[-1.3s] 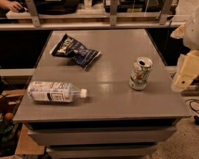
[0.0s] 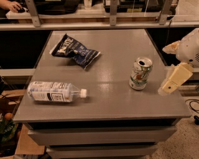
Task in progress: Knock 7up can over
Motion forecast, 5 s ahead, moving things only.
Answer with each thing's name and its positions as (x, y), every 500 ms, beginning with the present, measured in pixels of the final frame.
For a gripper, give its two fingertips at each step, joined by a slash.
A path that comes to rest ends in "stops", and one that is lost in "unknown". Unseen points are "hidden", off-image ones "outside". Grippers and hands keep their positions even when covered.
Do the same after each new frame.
white and green 7up can: (141, 74) (141, 74) (141, 74) (141, 74) (141, 74) (141, 74) (140, 75) (139, 75) (141, 73) (138, 68) (132, 69)
robot gripper: (163, 50)/(160, 93) (164, 53)/(159, 95) (164, 55)/(156, 96) (159, 55)/(150, 94) (153, 56)/(143, 93) (147, 57)/(137, 93) (141, 62)/(132, 89) (139, 66)/(129, 82) (140, 64)/(132, 79) (136, 59)/(131, 78) (128, 60)/(127, 80)

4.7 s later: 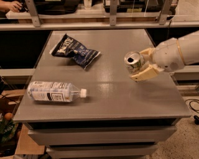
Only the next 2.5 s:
white and green 7up can: (137, 66) (129, 70) (121, 73) (120, 77) (118, 80) (118, 82)
robot gripper: (134, 57)/(130, 77) (125, 61)/(125, 81) (117, 64)/(121, 85) (115, 68)/(120, 88) (113, 72)/(119, 91) (112, 75)/(118, 93)

